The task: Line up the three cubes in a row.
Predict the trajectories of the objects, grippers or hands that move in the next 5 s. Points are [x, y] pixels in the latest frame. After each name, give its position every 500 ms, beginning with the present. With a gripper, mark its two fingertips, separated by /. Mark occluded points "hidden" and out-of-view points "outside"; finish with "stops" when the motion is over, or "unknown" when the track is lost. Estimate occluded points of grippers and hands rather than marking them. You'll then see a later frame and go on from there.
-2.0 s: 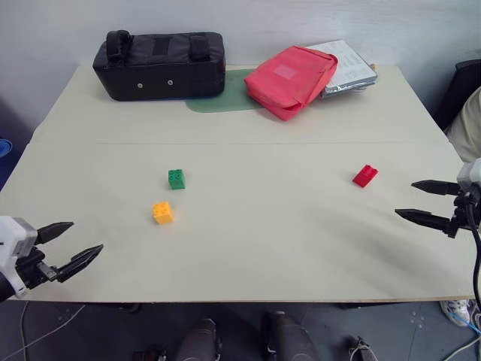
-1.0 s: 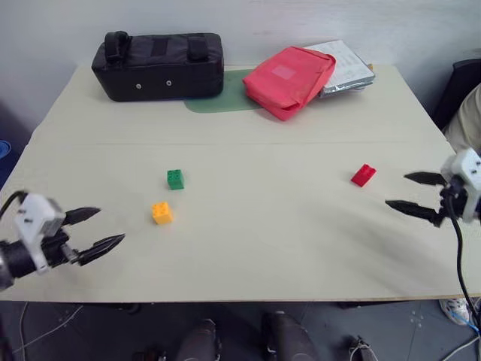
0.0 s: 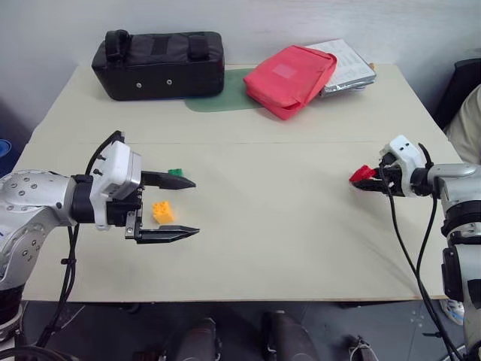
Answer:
red cube: [362, 175] [343, 189] [325, 220] [306, 250] stops
green cube: [177, 179] [177, 179] [177, 179] [177, 179] [177, 179] [177, 179] [177, 179] [177, 179] [183, 178] [186, 180] [192, 179]
left gripper: [196, 185]/[200, 230] [204, 196]/[202, 242] [210, 214]/[203, 262] [216, 232]/[204, 281] [213, 218]/[207, 265] [99, 237]/[123, 263] [98, 225]/[122, 239] [160, 176]/[165, 178] [189, 170]/[192, 174] [193, 175]/[192, 181] [201, 173]/[201, 181]
right gripper: [363, 172]/[352, 183] [346, 180]/[341, 196] [325, 210]/[323, 228] [303, 239]/[304, 259] [302, 232]/[310, 269] [307, 191]/[315, 235] [295, 184]/[301, 228] [289, 180]/[292, 226] [276, 182]/[277, 229] [274, 182]/[274, 229] [281, 190]/[282, 237]

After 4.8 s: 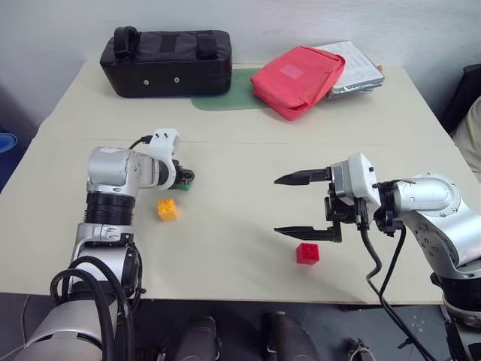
green cube: [183, 180] [205, 177] [227, 212] [239, 238] [243, 242] [245, 243] [244, 245] [240, 247] stops
left gripper: [191, 174]/[189, 180] [217, 171]/[218, 183] [241, 210]/[240, 225] [251, 239]/[249, 255] [255, 241]/[252, 258] [257, 242]/[254, 259] [244, 225]/[245, 247] [224, 195]/[229, 227] [145, 207]/[158, 237] [154, 199]/[163, 228] [163, 196]/[168, 224]
right gripper: [274, 182]/[274, 229] [291, 202]/[294, 248] [305, 227]/[312, 273] [311, 235]/[319, 282] [313, 233]/[319, 278] [312, 229]/[317, 275] [311, 223]/[316, 267] [311, 214]/[316, 258] [314, 206]/[319, 250] [310, 208]/[315, 252] [307, 208]/[312, 253]

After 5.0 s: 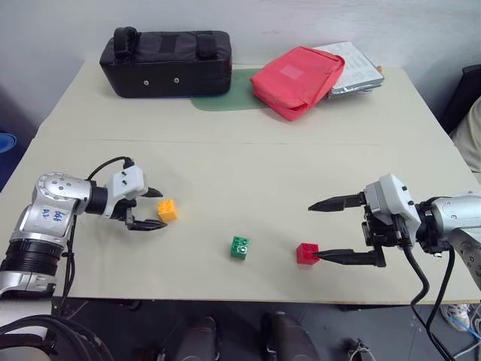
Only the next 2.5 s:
yellow cube: [165, 211] [168, 221] [170, 230] [176, 238] stops
left gripper: [163, 196]/[168, 224] [173, 211]/[173, 233] [183, 226]/[179, 242] [190, 234]/[184, 251] [193, 234]/[188, 250] [178, 227]/[171, 260]
right gripper: [307, 208]/[312, 253] [306, 211]/[311, 256] [305, 214]/[310, 259] [304, 224]/[308, 271] [304, 225]/[308, 272] [325, 228]/[326, 273]

